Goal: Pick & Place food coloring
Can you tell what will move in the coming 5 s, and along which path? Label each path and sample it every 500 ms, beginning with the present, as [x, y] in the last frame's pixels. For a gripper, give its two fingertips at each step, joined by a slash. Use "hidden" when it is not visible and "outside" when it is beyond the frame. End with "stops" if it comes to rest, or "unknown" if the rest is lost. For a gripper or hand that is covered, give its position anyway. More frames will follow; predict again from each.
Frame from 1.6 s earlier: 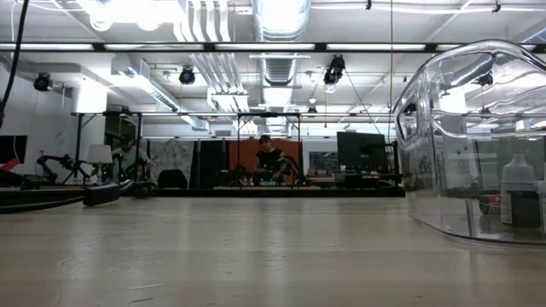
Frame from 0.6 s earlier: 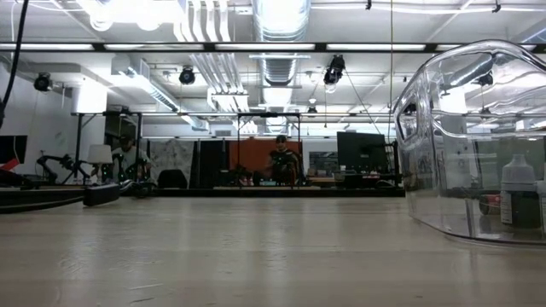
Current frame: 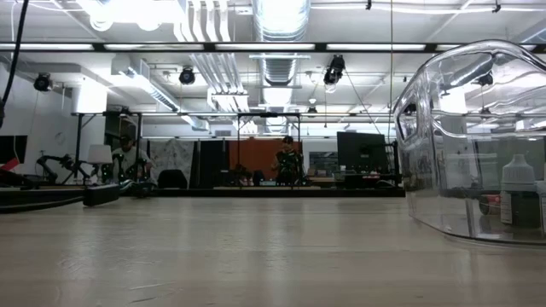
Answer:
right gripper: outside outside outside outside outside outside outside outside [321, 126]/[330, 127] [295, 141]/[306, 143] [289, 153]/[300, 155]

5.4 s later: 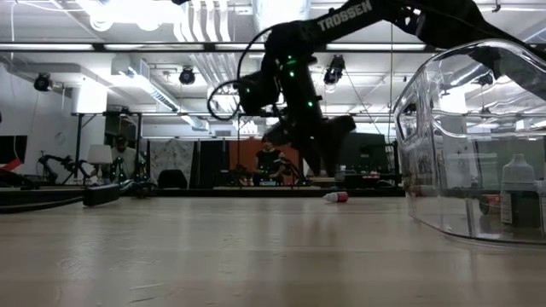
red food coloring bottle: [336, 197] [336, 197] [336, 197] [337, 197] [340, 197] [353, 197] [361, 197] stops
right gripper: [317, 175]/[332, 177] [322, 189]/[339, 192] [321, 196]/[338, 201] [323, 198]/[335, 202] [328, 201]/[334, 203] [321, 199]/[325, 200] [305, 179]/[310, 178] [320, 171]/[331, 172] [335, 182]/[347, 181] [348, 197]/[359, 193] [351, 200]/[360, 197]

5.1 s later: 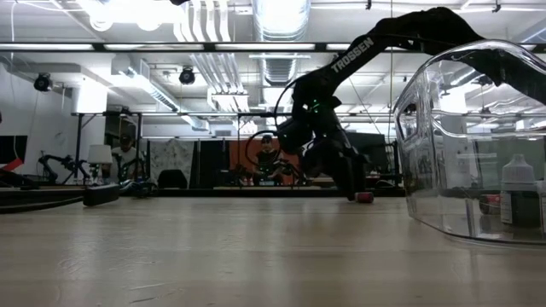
red food coloring bottle: [362, 197] [362, 197] [359, 176] [357, 159] hidden hidden [464, 84] [463, 129] [471, 173] [479, 188] [482, 191]
right gripper: [351, 200]/[360, 197] [352, 201]/[357, 198] [348, 180]/[353, 176] [344, 164]/[350, 159] outside outside [444, 72]/[452, 67] [443, 113]/[451, 110] [450, 154]/[458, 151] [452, 155]/[467, 150] [445, 98]/[462, 94]

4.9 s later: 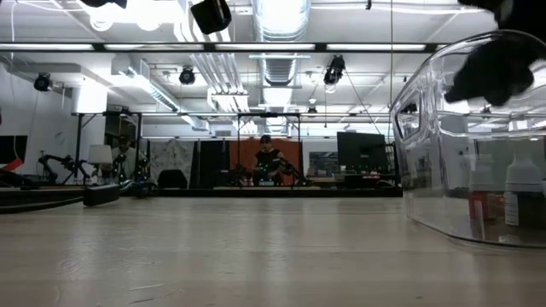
left gripper: outside outside outside outside [203, 99]/[240, 64] [70, 170]/[82, 168] [4, 196]/[0, 186] [2, 203]/[0, 193] outside outside outside

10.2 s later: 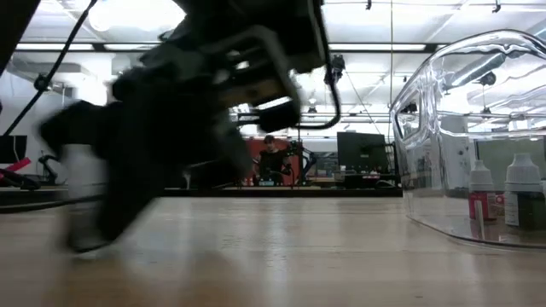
dark blue food coloring bottle: [87, 201] [288, 120] hidden hidden hidden hidden hidden hidden hidden hidden hidden
left gripper: [85, 230]/[108, 238] [287, 135]/[311, 134] outside outside outside outside outside outside outside outside outside

